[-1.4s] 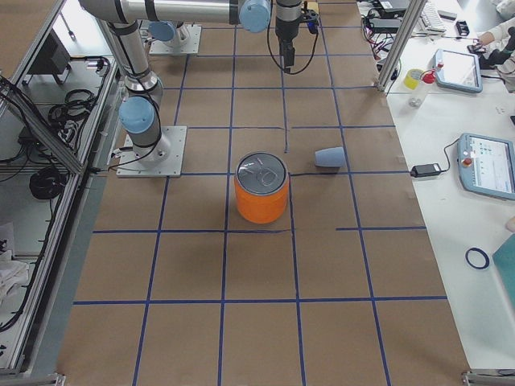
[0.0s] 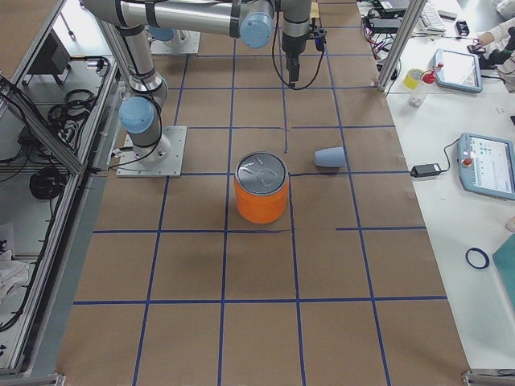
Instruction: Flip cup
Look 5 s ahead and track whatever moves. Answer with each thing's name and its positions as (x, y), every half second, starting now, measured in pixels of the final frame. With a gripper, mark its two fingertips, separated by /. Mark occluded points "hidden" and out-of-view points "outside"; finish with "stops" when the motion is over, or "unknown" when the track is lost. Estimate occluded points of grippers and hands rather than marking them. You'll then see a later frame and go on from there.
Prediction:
light blue cup: (330, 158) (330, 158) (330, 158) (330, 158) (330, 158) (330, 158) (330, 158) (330, 158) (327, 142) (321, 114) (314, 90)
robot's right gripper: (290, 70)/(292, 87) (291, 73)/(293, 89) (298, 94)/(299, 113) (303, 103)/(304, 122) (324, 124)/(325, 142) (327, 139)/(329, 156) (328, 148)/(330, 165) (329, 154)/(330, 171) (330, 151)/(332, 165) (325, 119)/(330, 131) (308, 80)/(320, 88)

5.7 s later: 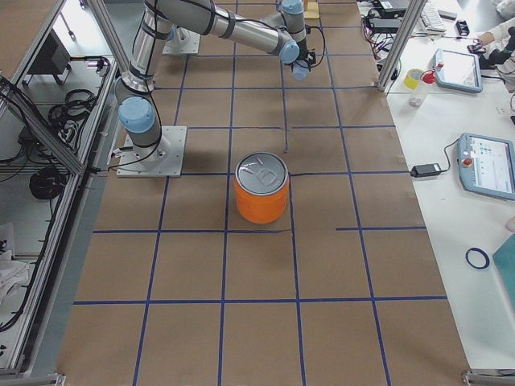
light blue cup: (300, 71) (297, 70) (294, 70) (291, 69) (292, 67) (293, 66) (291, 65) stops
robot's left gripper: outside outside outside outside outside outside outside (279, 9)/(282, 13) (285, 34)/(285, 36) (290, 53)/(292, 52) (291, 61)/(294, 57)
robot's right gripper: (295, 72)/(310, 71) (288, 70)/(303, 67) (285, 71)/(299, 68) (284, 72)/(298, 69) (285, 67)/(301, 64) (290, 61)/(308, 58) (309, 62)/(328, 66) (307, 70)/(318, 82) (296, 62)/(297, 77) (294, 59)/(294, 74) (292, 57)/(292, 72)

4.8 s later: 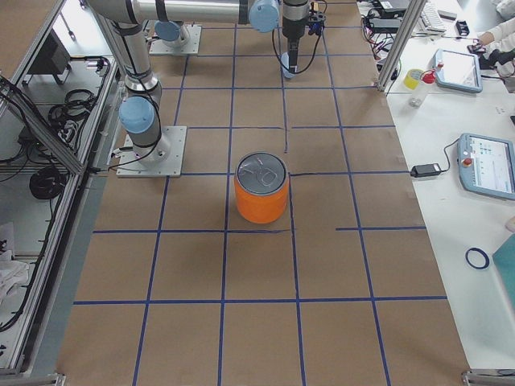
light blue cup: (288, 65) (289, 63) (292, 58) (300, 45) (307, 34) stops
robot's left gripper: (290, 59)/(293, 56) (294, 60)/(295, 59) (296, 55)/(296, 55) (304, 44)/(304, 44) (310, 29)/(311, 30) (311, 27)/(311, 27) (308, 29)/(308, 30) (311, 13)/(309, 22) outside outside outside

